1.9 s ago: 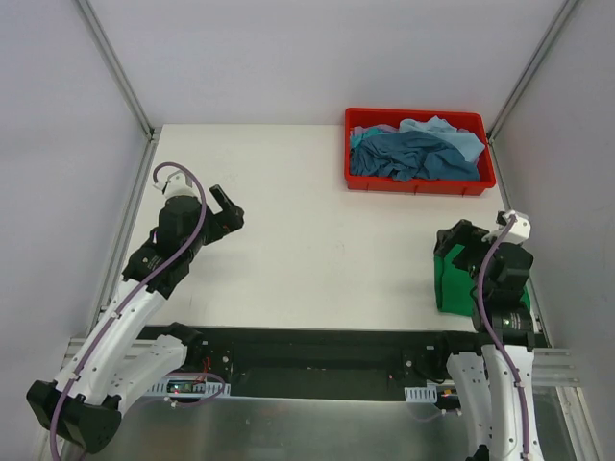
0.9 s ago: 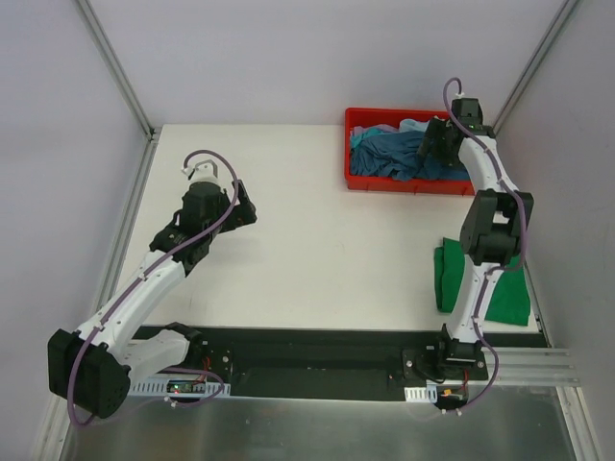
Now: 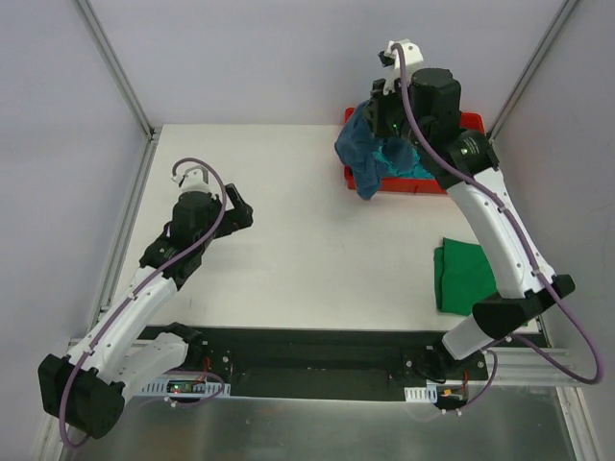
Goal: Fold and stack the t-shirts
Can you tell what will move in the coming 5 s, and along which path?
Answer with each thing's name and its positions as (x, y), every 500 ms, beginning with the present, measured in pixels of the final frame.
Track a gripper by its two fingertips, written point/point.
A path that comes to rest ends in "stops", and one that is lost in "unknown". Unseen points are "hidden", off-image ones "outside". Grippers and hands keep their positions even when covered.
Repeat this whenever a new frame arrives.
dark blue t-shirt: (371, 147) (308, 179) (281, 230) (354, 221) (361, 220) (359, 219) (358, 220) (326, 229) (322, 230) (324, 230) (332, 229)
robot's left gripper: (218, 217)/(250, 207) (200, 227)/(229, 212) (198, 235)/(227, 218) (219, 244)/(249, 229) (238, 224)/(268, 211) (258, 217)/(278, 209) (268, 206)/(268, 206) (231, 231)/(232, 230) (232, 233)/(233, 233) (233, 235)/(233, 235) (223, 215)/(224, 214)
robot's right gripper: (365, 110)/(367, 110) (303, 117)/(304, 116) (332, 136)/(334, 136) (423, 214)/(449, 225) (435, 212)/(469, 225) (420, 244)/(453, 255) (409, 249)/(440, 258) (379, 261)/(408, 264) (383, 246)/(403, 249) (396, 244)/(397, 244) (426, 238)/(426, 238)

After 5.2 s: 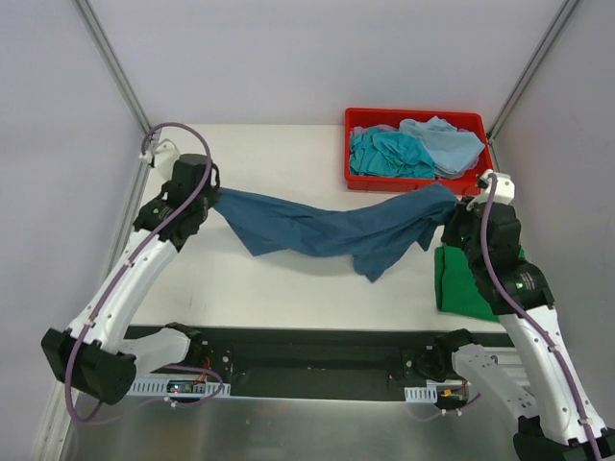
dark blue t-shirt: (336, 228) (322, 245) (331, 236) (329, 238) (315, 251) (317, 247) (318, 247) (318, 247) (310, 243) (315, 205) (364, 201)
robot's left gripper: (204, 190)/(205, 190) (203, 215)/(204, 214) (181, 192)/(181, 191) (159, 194)/(160, 193) (205, 211)/(206, 211) (206, 216)/(207, 216) (207, 221)/(207, 221) (206, 223)/(207, 223) (206, 205)/(207, 205) (184, 166)/(185, 165) (137, 132)/(138, 132)
robot's right gripper: (448, 217)/(449, 217) (425, 261)/(426, 261) (446, 214)/(446, 214) (463, 215)/(464, 215) (399, 211)/(432, 213) (361, 283)/(392, 273) (359, 311)/(380, 304) (373, 303)/(374, 302) (403, 222)/(403, 222) (473, 143)/(473, 143) (583, 120)/(583, 120)

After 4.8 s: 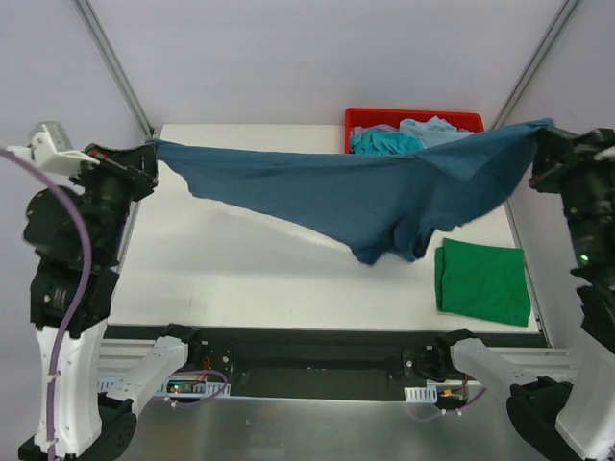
dark blue t-shirt: (363, 188) (365, 227) (314, 241) (308, 260) (307, 261) (306, 270) (305, 274) (304, 274) (304, 275) (304, 275) (309, 268)
robot's left gripper: (152, 142)/(152, 141) (118, 122)/(118, 121) (185, 139)/(186, 138) (206, 179)/(207, 178) (204, 175)/(205, 175) (194, 192)/(194, 192) (188, 209)/(189, 209) (173, 224)/(196, 219) (183, 206)/(215, 194) (204, 220)/(234, 210) (199, 221)/(228, 209)
robot's right gripper: (544, 124)/(544, 124) outside (479, 109)/(479, 109) (400, 166)/(400, 166) (398, 168)/(398, 168) (405, 211)/(405, 211) (403, 263)/(403, 263) (384, 282)/(405, 286) (366, 246)/(398, 247) (370, 237)/(399, 242) (373, 218)/(401, 222)

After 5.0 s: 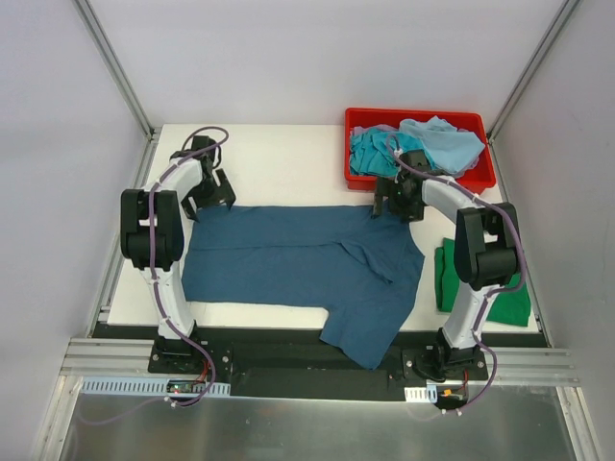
robot's left gripper: (198, 219)/(227, 208) (189, 225)/(218, 208) (199, 250)/(229, 236) (196, 250)/(226, 237) (196, 250)/(226, 237) (196, 250)/(226, 237) (196, 249)/(226, 236) (197, 247)/(228, 234) (198, 248)/(228, 235) (197, 248)/(227, 235) (198, 241)/(228, 227)
robot's right gripper: (374, 217)/(401, 220) (342, 244)/(368, 232) (345, 265)/(360, 260) (360, 253)/(367, 251) (360, 255)/(360, 255) (338, 258)/(342, 257) (344, 250)/(374, 248) (374, 275)/(390, 280) (378, 279)/(382, 281) (383, 283)/(383, 283) (374, 261)/(404, 270)

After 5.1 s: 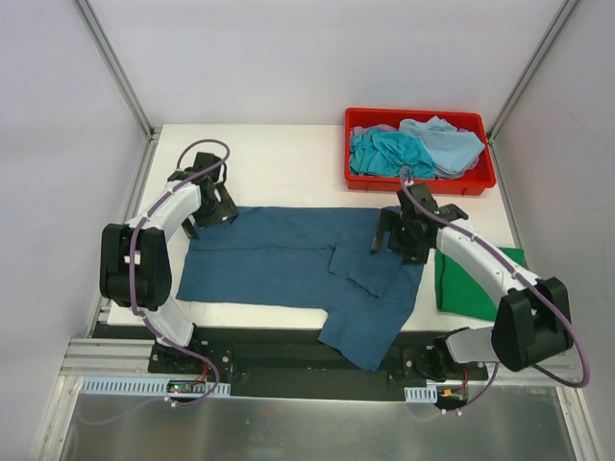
dark blue t-shirt: (309, 269) (310, 266) (313, 255) (310, 250) (310, 250) (310, 250) (310, 249) (310, 248) (310, 246) (310, 240) (309, 232)
robot's left gripper: (199, 236)/(229, 222) (211, 230)/(238, 217) (210, 219)/(237, 205) (178, 249)/(204, 226) (178, 292)/(194, 267) (188, 280)/(193, 271) (193, 272)/(193, 271) (194, 272)/(194, 271) (195, 271)/(195, 271) (198, 252)/(198, 251) (196, 242)/(196, 241)
robot's right gripper: (372, 252)/(403, 261) (369, 233)/(397, 241) (372, 215)/(398, 224) (381, 208)/(413, 212) (386, 238)/(416, 243) (385, 248)/(416, 251) (350, 318)/(367, 301) (364, 351)/(373, 340) (374, 337)/(374, 337) (381, 262)/(381, 262) (389, 220)/(389, 220)

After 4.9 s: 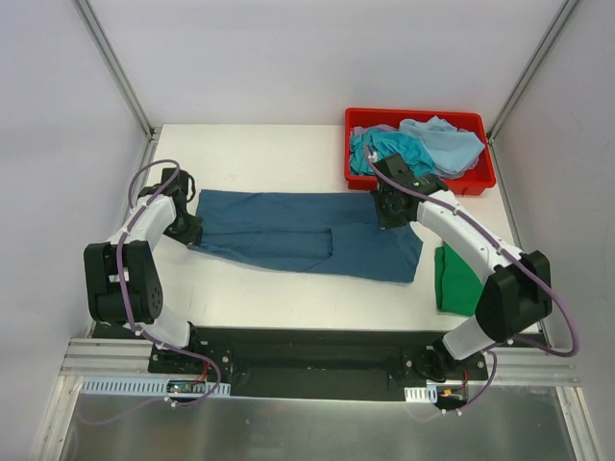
dark blue t-shirt: (309, 233) (308, 228) (303, 231) (298, 235) (292, 239) (280, 239) (274, 239) (278, 241) (281, 239) (286, 230) (292, 221)
robot's left gripper: (196, 244)/(197, 243) (195, 234)/(195, 234) (188, 241)/(200, 223) (193, 207)/(216, 184) (218, 233)/(245, 218) (193, 294)/(218, 271) (243, 301)/(270, 281) (241, 279)/(269, 259) (210, 274)/(239, 254) (219, 282)/(248, 263) (232, 283)/(260, 265)
robot's right gripper: (388, 225)/(388, 225) (391, 207)/(391, 207) (380, 193)/(397, 188) (377, 209)/(409, 207) (346, 224)/(373, 229) (281, 198)/(305, 201) (294, 146)/(316, 151) (281, 162)/(306, 160) (285, 211)/(314, 206) (289, 213)/(316, 209) (296, 199)/(319, 187)

